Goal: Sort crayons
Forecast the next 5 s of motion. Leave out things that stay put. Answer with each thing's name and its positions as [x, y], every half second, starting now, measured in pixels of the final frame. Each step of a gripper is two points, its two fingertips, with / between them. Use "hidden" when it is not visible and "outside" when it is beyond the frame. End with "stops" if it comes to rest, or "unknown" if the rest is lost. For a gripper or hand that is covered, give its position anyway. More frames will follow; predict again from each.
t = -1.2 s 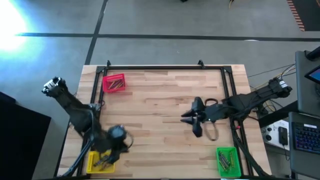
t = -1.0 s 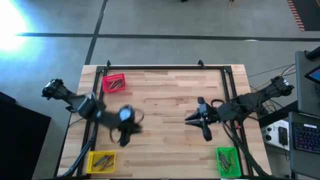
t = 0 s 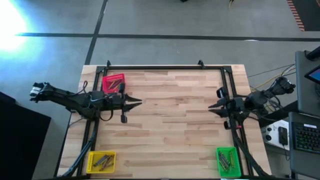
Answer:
robot's left gripper: [142, 100]/[142, 102] [134, 98]/[134, 99] [130, 100]/[130, 102] [125, 98]/[125, 99] [125, 102]/[125, 103] [126, 107]/[126, 108] [125, 104]/[124, 105] [123, 110]/[123, 111] stops
robot's right gripper: [207, 112]/[207, 110] [202, 110]/[202, 109] [202, 109]/[202, 108] [205, 110]/[205, 109] [202, 108]/[202, 107] [201, 106]/[200, 105] [204, 105]/[204, 104] stops

